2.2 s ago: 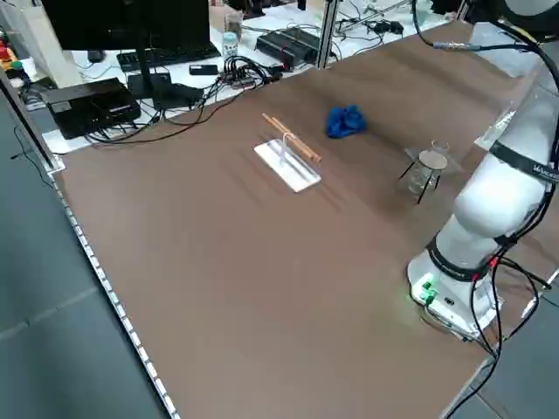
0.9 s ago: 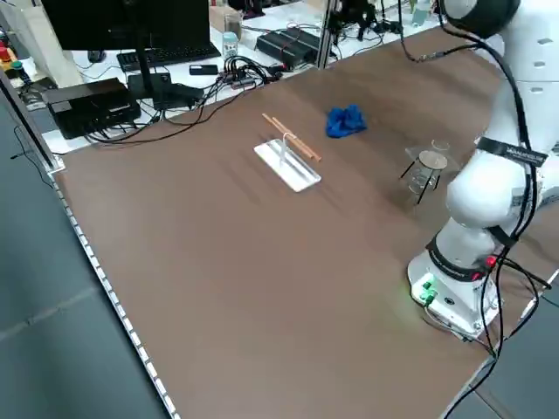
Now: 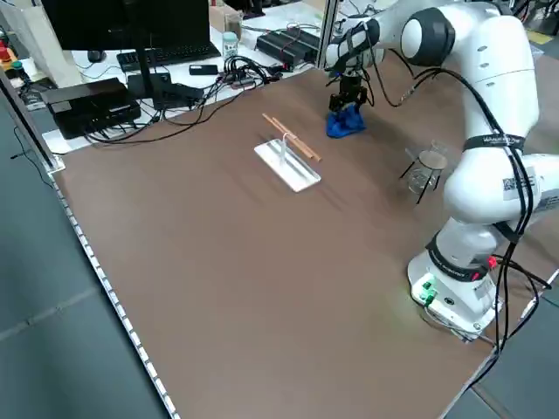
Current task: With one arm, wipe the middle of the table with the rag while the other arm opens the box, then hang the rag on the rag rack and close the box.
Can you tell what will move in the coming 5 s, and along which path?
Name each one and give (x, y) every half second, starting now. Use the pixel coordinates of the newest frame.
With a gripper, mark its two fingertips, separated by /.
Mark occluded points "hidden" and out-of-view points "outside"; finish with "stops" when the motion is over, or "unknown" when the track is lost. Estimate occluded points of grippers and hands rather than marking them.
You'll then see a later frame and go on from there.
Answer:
blue rag: (346, 121) (335, 116) (325, 111) (309, 104) (353, 104) (387, 105) (379, 103) (371, 102) (359, 100) (331, 96) (303, 92)
black robot gripper: (336, 114)/(358, 109) (328, 104)/(341, 101) (319, 94)/(324, 93) (304, 85)/(309, 84) (350, 88)/(355, 88) (385, 91)/(390, 92) (375, 93)/(380, 93) (365, 94)/(370, 95) (351, 93)/(356, 94) (323, 83)/(328, 83) (296, 72)/(301, 71)

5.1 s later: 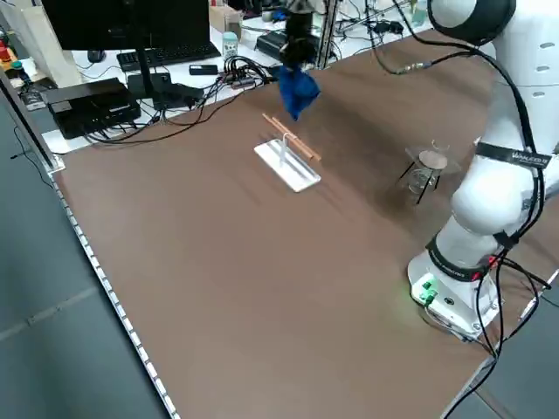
blue rag: (297, 91) (289, 104) (282, 116) (277, 124) stops
black robot gripper: (290, 70)/(295, 69) (279, 86)/(287, 86) (267, 102)/(279, 103) (260, 106)/(276, 107) (260, 92)/(282, 90) (259, 79)/(287, 74) outside outside outside outside outside

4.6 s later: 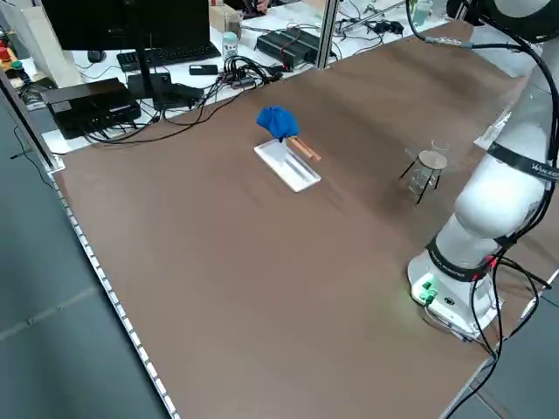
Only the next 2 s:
black robot gripper: outside outside (294, 17)/(321, 10) (288, 18)/(314, 11) (282, 19)/(308, 11)

